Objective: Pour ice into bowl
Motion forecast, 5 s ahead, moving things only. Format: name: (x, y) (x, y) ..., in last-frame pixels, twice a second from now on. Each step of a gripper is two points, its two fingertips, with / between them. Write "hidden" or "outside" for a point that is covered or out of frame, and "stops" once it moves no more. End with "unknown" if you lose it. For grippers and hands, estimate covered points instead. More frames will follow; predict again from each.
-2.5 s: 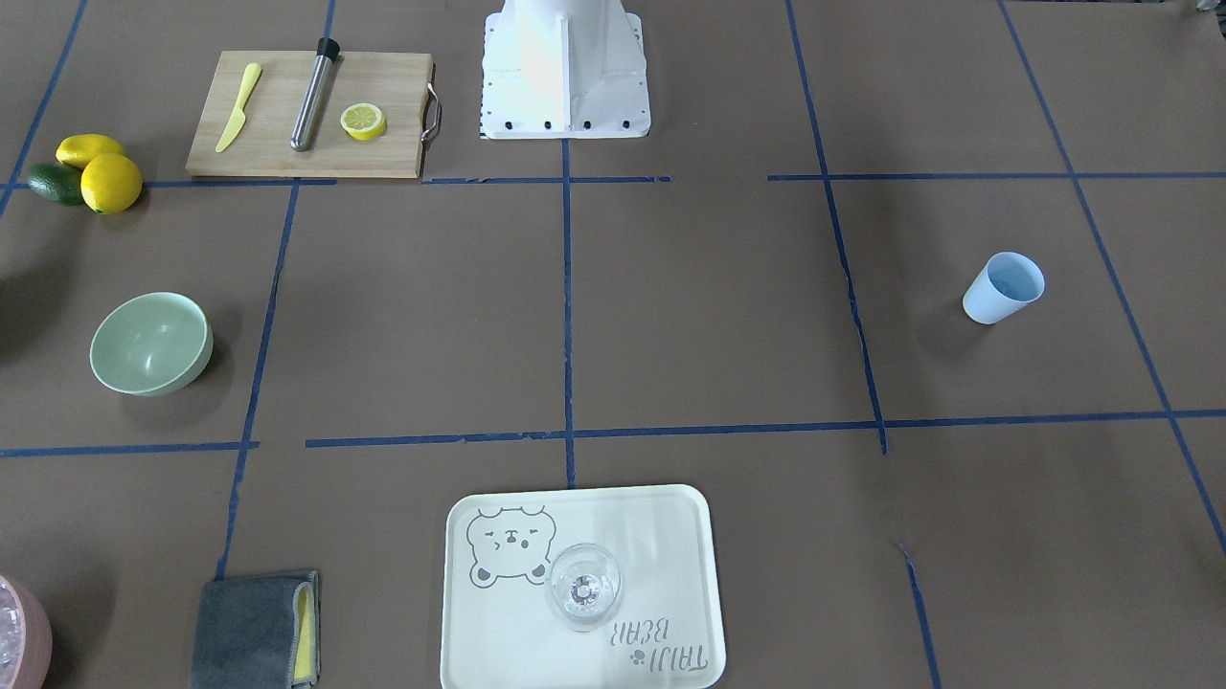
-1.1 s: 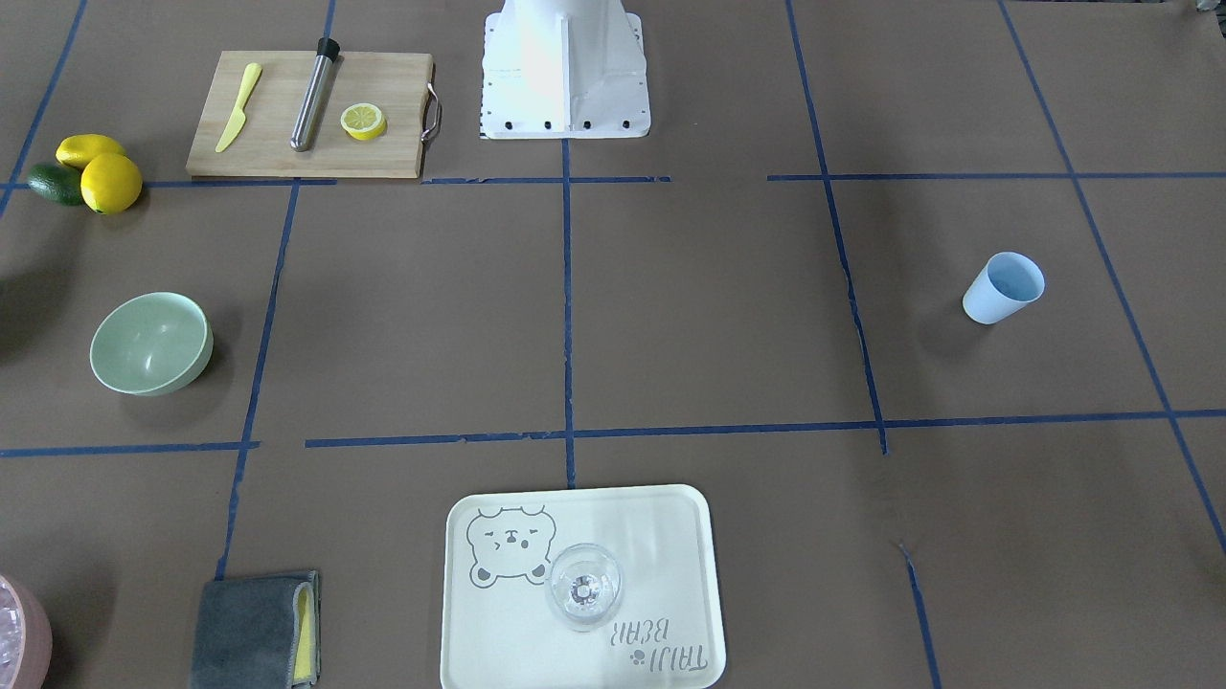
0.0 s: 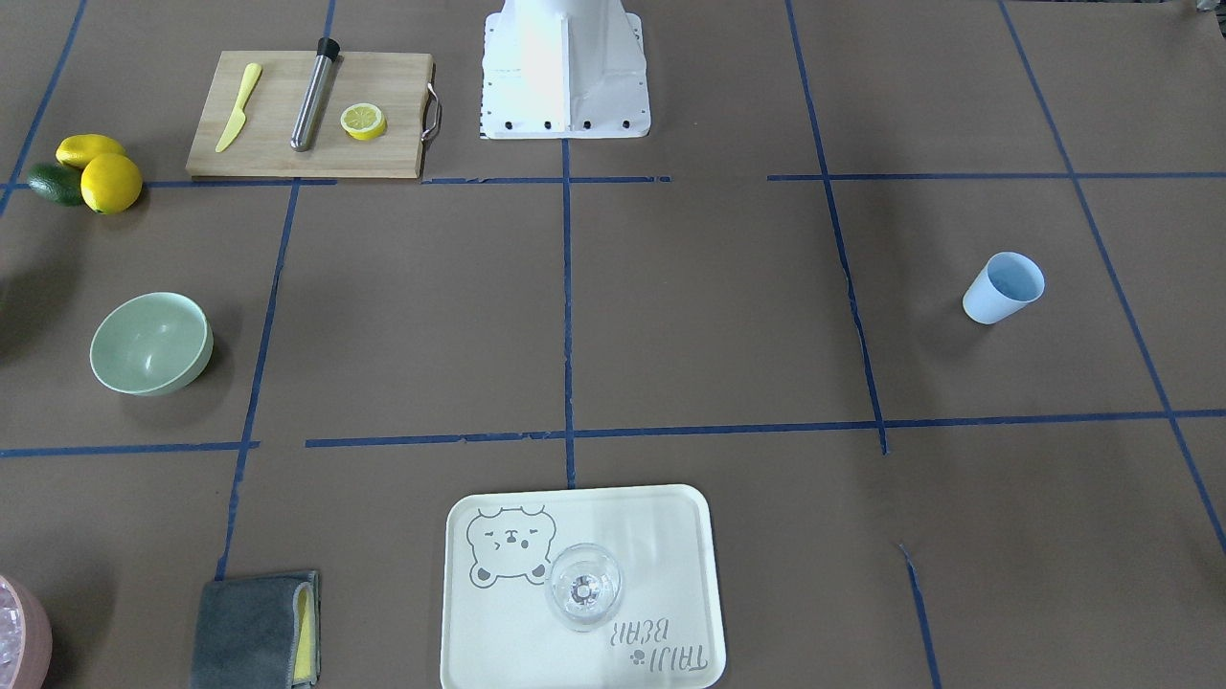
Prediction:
light green bowl: (151, 344) (151, 344) (151, 344) (151, 344) (154, 344) (169, 339) (233, 325) (368, 315) (503, 308) (611, 302) (630, 300)
robot's right gripper: outside outside (39, 290)/outside (113, 339)/(41, 354) (129, 354)/(96, 361) (126, 353)/(123, 354) (186, 345)/(183, 346) (327, 333)/(324, 333) (479, 307)/(476, 307) (572, 311)/(569, 311) (584, 307)/(581, 307)

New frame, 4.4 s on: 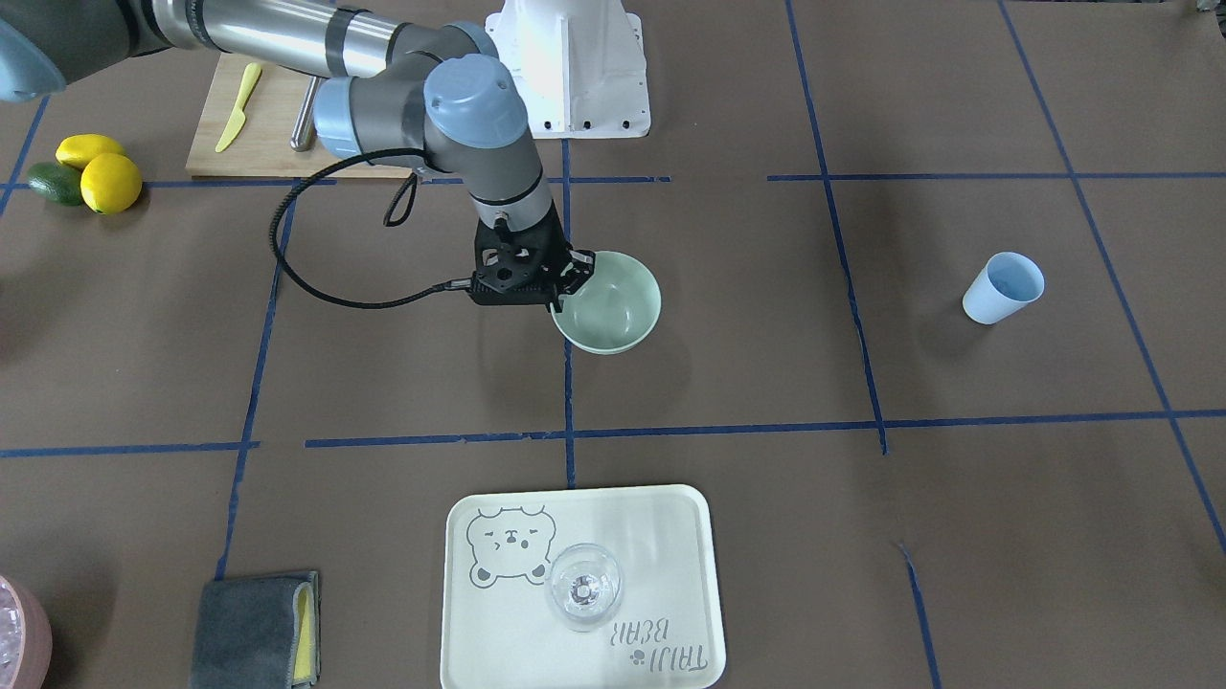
robot's left gripper: outside outside outside outside outside outside outside outside (1211, 325)/(1126, 306) (1123, 308)/(1049, 294) (1086, 298)/(1015, 291)
robot's right gripper: (559, 310)/(556, 310) (584, 307)/(581, 307) (590, 308)/(571, 308) (578, 326)/(511, 327) (368, 343)/(285, 355) (70, 358)/outside outside outside stops

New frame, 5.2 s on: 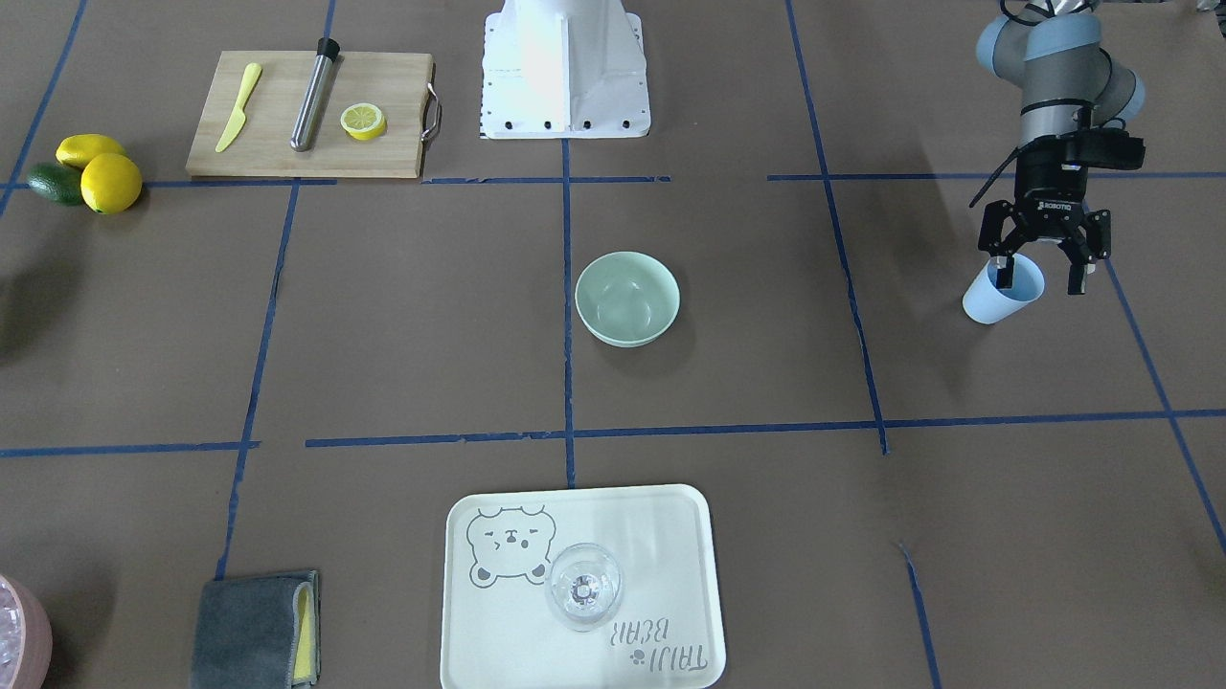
robot's left gripper: (1077, 296)/(1008, 291) (1069, 293)/(1003, 290) (1063, 291)/(996, 289) (1057, 289)/(992, 287) (1051, 290)/(987, 288) (1050, 292)/(987, 291) (1035, 299)/(973, 298) (1034, 304)/(971, 304) (1033, 307)/(971, 307) (1023, 307)/(963, 307) (1013, 310)/(967, 310)

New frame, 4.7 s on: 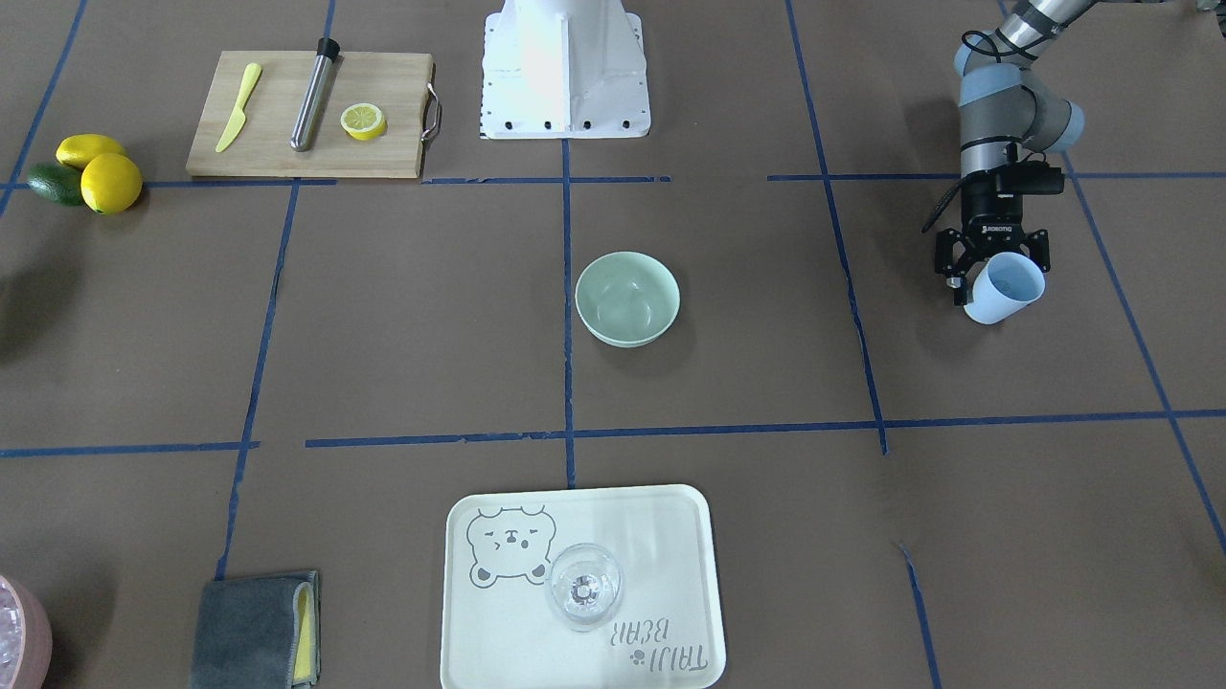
light blue cup: (1006, 287) (994, 281) (983, 276) (949, 274) (851, 283) (765, 292) (703, 299) (708, 300) (702, 299) stops
robot's left gripper: (1021, 307)/(963, 307) (1010, 310)/(966, 309) (1000, 299)/(952, 295) (941, 301)/(891, 292) (831, 323)/(783, 313) (739, 332)/(697, 325) (723, 325)/(696, 325) (720, 322)/(709, 328) (700, 321)/(704, 329) (695, 312)/(709, 324) (695, 308)/(716, 321)

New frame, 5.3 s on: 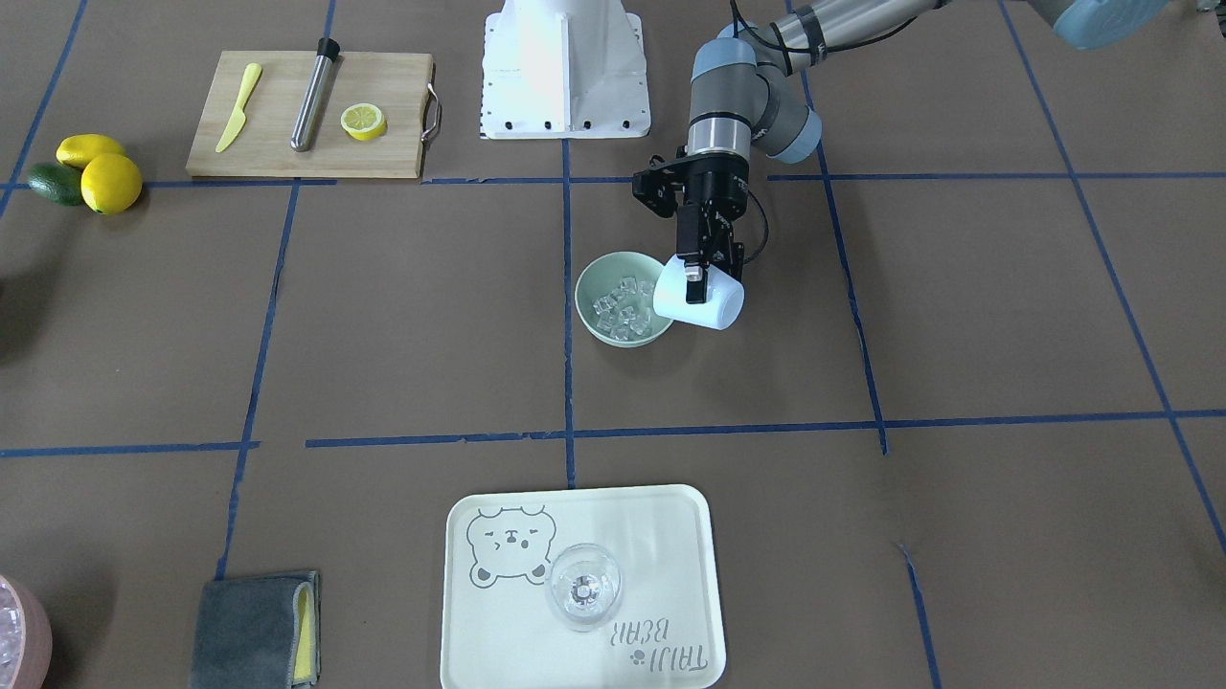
light blue cup: (699, 293) (720, 302) (741, 311) (762, 320) (858, 303) (941, 294) (999, 297) (1057, 300) (1028, 299) (1016, 298) (1013, 296)
robot's left gripper: (691, 305)/(715, 318) (688, 297)/(710, 313) (689, 308)/(693, 321) (778, 351)/(751, 343) (898, 342)/(855, 330) (956, 323)/(903, 306) (1028, 316)/(978, 305) (1078, 324)/(1029, 322) (1035, 322)/(989, 320) stops

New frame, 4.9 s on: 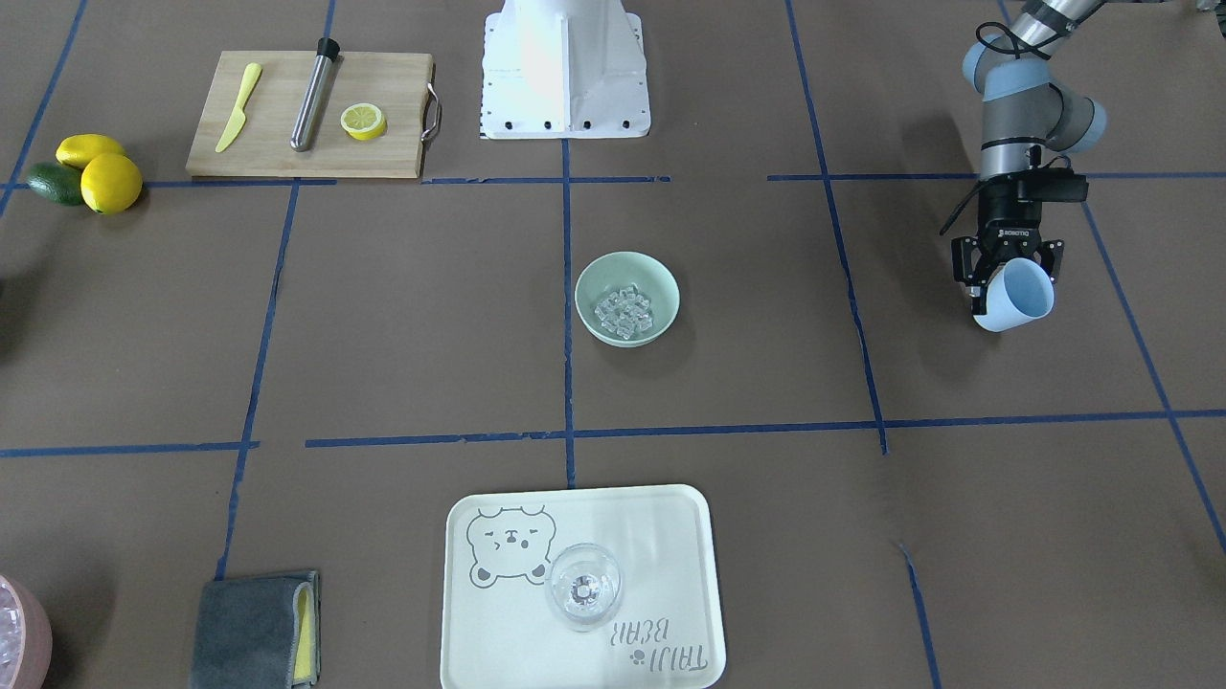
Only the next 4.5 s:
robot's left gripper: (1027, 318)/(982, 317) (1022, 317)/(977, 316) (1031, 312)/(970, 310) (1050, 306)/(985, 305) (1067, 295)/(1000, 293) (1052, 293)/(979, 281) (1114, 320)/(1030, 304) outside/(1149, 315) outside outside

